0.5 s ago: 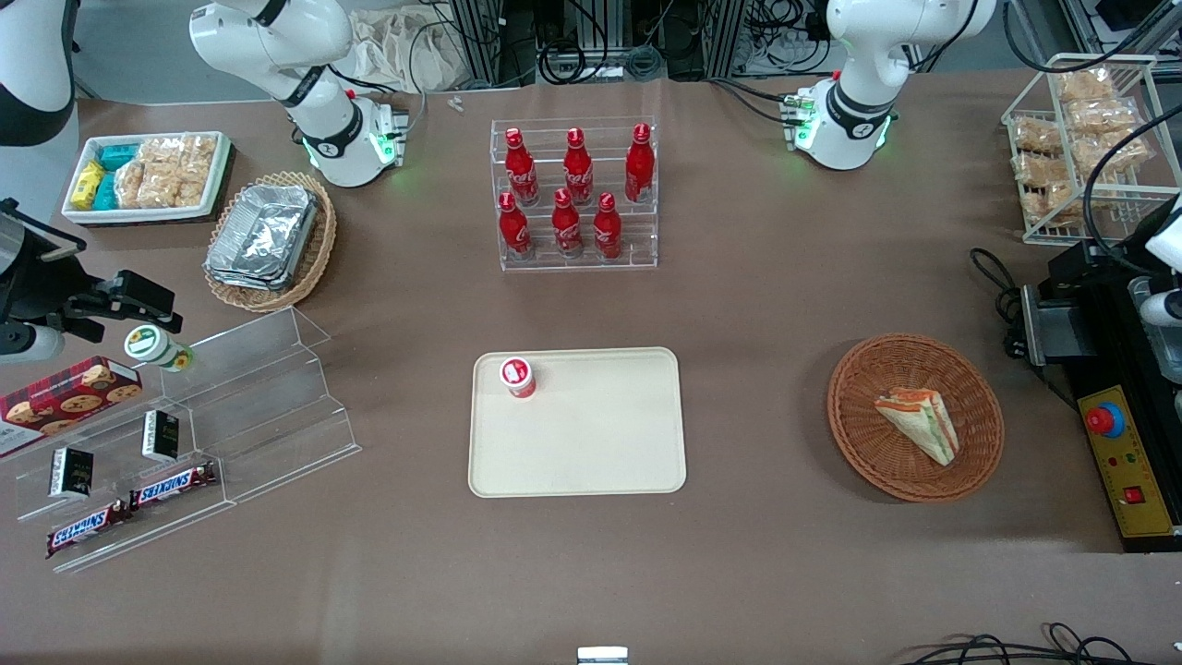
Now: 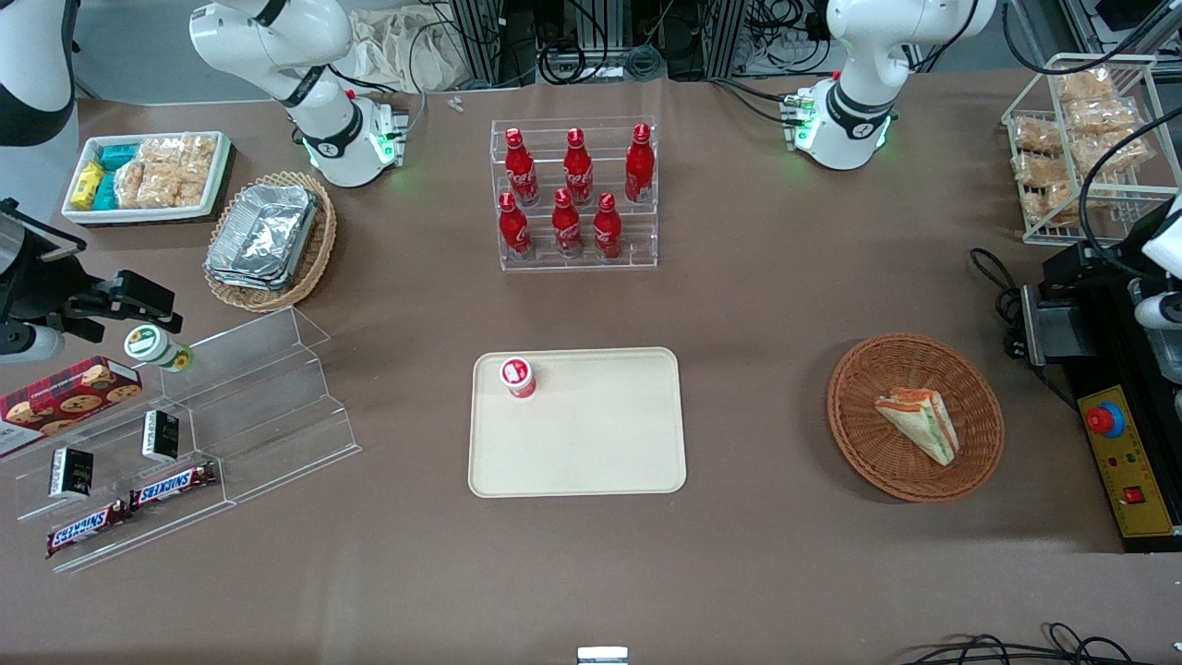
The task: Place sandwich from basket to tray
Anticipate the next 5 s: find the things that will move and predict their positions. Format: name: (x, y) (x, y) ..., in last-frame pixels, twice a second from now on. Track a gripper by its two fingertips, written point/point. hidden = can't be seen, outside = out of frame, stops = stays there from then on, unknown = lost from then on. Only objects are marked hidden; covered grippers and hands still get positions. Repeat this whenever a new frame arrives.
wrapped triangular sandwich: (920, 421) (920, 421) (920, 421) (920, 420) (920, 418) (920, 416) (940, 384) (946, 335) (868, 323) (738, 350) (659, 401)
gripper: (1045, 294)/(1129, 294) (994, 346)/(1065, 348) (946, 385)/(1002, 377) (936, 420)/(974, 387) (921, 433)/(951, 398) (924, 428)/(939, 409) (939, 405)/(944, 399) (970, 331)/(978, 324) (862, 315)/(872, 311) (726, 326)/(736, 325) (654, 385)/(663, 385)

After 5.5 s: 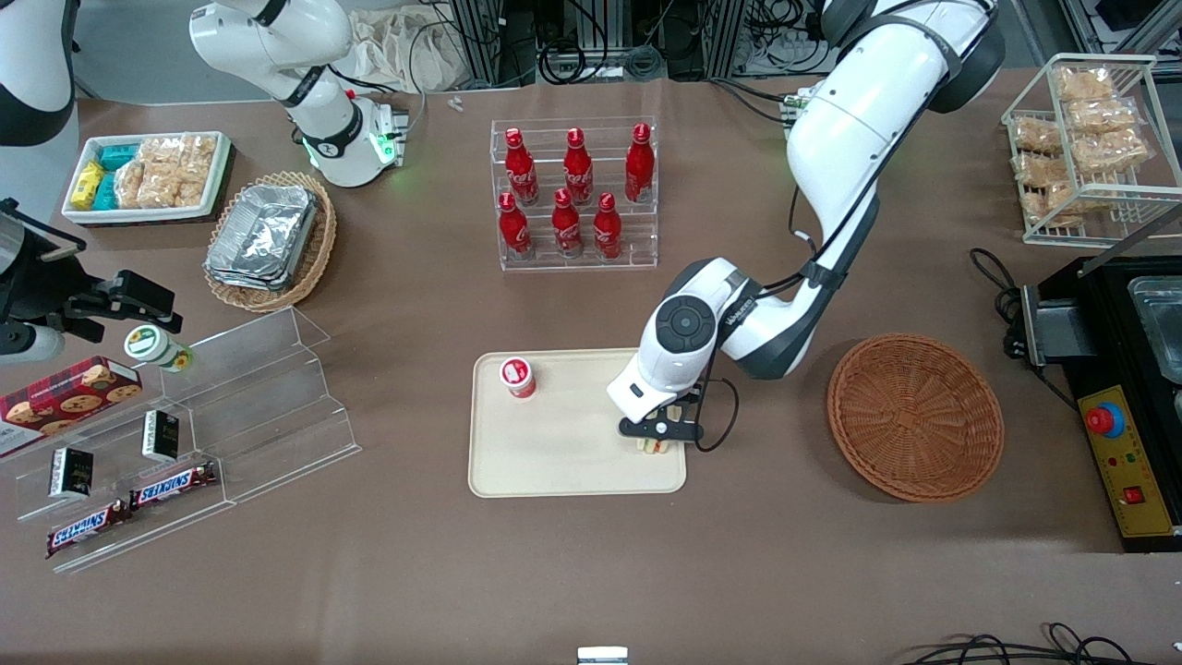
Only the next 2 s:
gripper: (648, 407)/(657, 407) (634, 406)/(676, 408) (710, 366)/(772, 365) (833, 319)/(908, 314) (908, 310)/(986, 298)

